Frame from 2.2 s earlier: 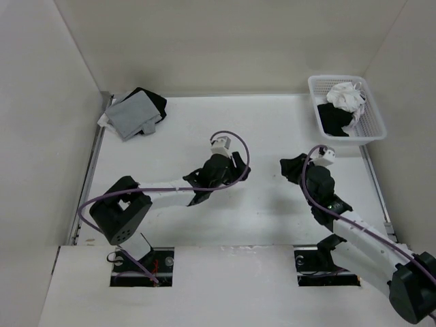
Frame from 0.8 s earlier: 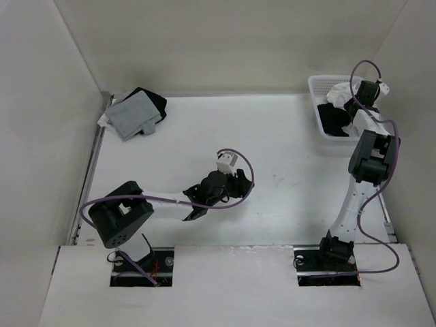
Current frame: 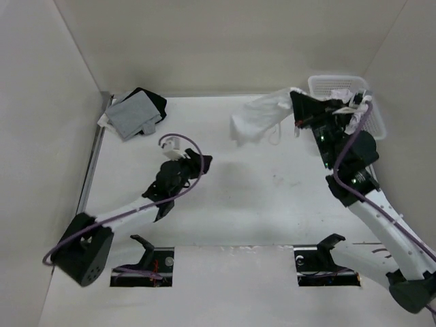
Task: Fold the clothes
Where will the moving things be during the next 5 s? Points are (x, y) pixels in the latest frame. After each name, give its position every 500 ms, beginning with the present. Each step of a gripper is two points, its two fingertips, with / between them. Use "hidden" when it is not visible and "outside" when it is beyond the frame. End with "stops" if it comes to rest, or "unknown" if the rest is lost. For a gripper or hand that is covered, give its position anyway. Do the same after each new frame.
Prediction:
white tank top: (262, 117) (240, 173) (239, 174) (239, 174) (235, 173) (231, 173) (233, 181) (234, 185) (230, 177) (224, 161) (230, 170)
robot's left gripper: (202, 159)/(211, 156) (169, 168)/(177, 162) (200, 186)/(207, 185) (206, 193)/(213, 193) (208, 194)/(209, 194) (179, 163)/(183, 162) (178, 194)/(184, 192) (185, 204)/(190, 203) (188, 203)/(189, 203) (164, 128)/(165, 127) (148, 106)/(150, 106)
robot's right gripper: (293, 91)/(293, 91) (250, 137)/(253, 139) (257, 182)/(258, 182) (268, 198)/(273, 200) (263, 196)/(263, 196) (267, 187)/(267, 187) (273, 209)/(273, 209) (273, 208)/(273, 208) (273, 207)/(273, 207) (293, 147)/(293, 147) (306, 119)/(306, 119)

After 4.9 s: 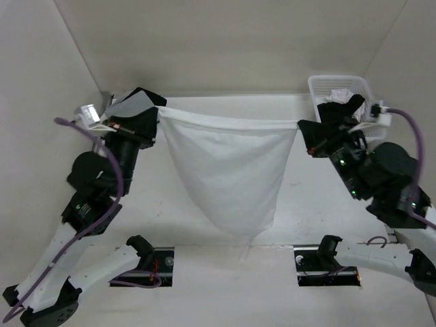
white tank top: (230, 170) (228, 169) (226, 167) (225, 165) (223, 164) (223, 151) (223, 144) stops
robot's left gripper: (156, 107)/(157, 106) (176, 95)/(178, 94) (166, 96)/(168, 94) (177, 187)/(179, 186) (173, 182)/(175, 181) (178, 127)/(179, 125) (177, 124)/(181, 120) (177, 169)/(182, 164) (181, 162)/(183, 159) stops
robot's right gripper: (298, 118)/(298, 118) (273, 97)/(273, 97) (284, 105)/(284, 105) (269, 196)/(269, 196) (267, 201)/(267, 201) (268, 131)/(268, 131) (262, 122)/(266, 125) (265, 165)/(265, 165) (267, 168)/(271, 171) (262, 165)/(266, 169) (262, 165)/(262, 165)

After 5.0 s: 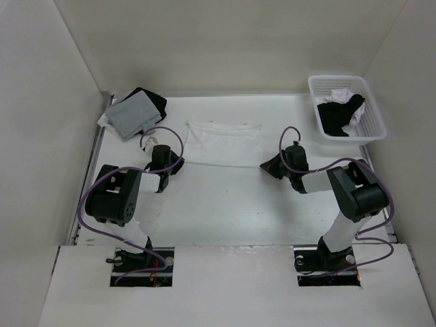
white tank top: (223, 145) (222, 167) (222, 190) (222, 184) (224, 173) (226, 174) (227, 177) stops
robot's left gripper: (182, 160)/(183, 159) (172, 151)/(173, 150) (171, 166)/(172, 166) (181, 148)/(183, 147) (179, 151)/(180, 150) (181, 172)/(182, 171) (177, 183)/(180, 180) (199, 169)/(202, 168) (187, 177)/(190, 175) (182, 166)/(185, 164) (184, 166)/(186, 164)
robot's right gripper: (261, 165)/(261, 165) (273, 154)/(273, 154) (270, 179)/(270, 179) (265, 149)/(265, 149) (269, 155)/(269, 155) (271, 175)/(271, 175) (269, 188)/(271, 189) (258, 173)/(258, 173) (263, 168)/(263, 168) (270, 171)/(275, 174) (263, 179)/(266, 182)

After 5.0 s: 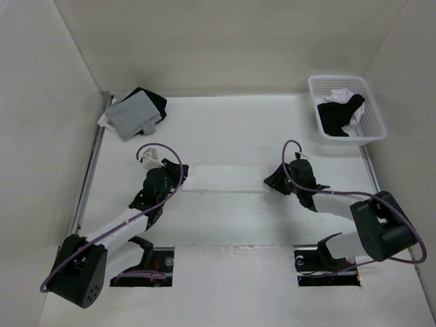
white tank top: (227, 178) (235, 178) (251, 179) (242, 179) (240, 179) (242, 178) (242, 176) (242, 173) (240, 172) (237, 170) (236, 172)
robot's left gripper: (184, 167)/(186, 165) (186, 167)/(189, 165) (202, 169)/(205, 167) (194, 163)/(197, 161) (195, 168)/(198, 166) (225, 177)/(229, 176) (223, 180)/(226, 180) (221, 181)/(224, 180) (216, 173)/(219, 172) (210, 170)/(213, 169) (197, 167)/(201, 165)
robot's right gripper: (265, 180)/(270, 183) (268, 181)/(268, 181) (278, 166)/(278, 166) (232, 168)/(232, 168) (226, 174)/(227, 174) (232, 168)/(232, 168) (228, 165)/(228, 165) (226, 157)/(226, 157) (228, 155)/(228, 155) (222, 150)/(222, 150) (216, 148)/(216, 148)

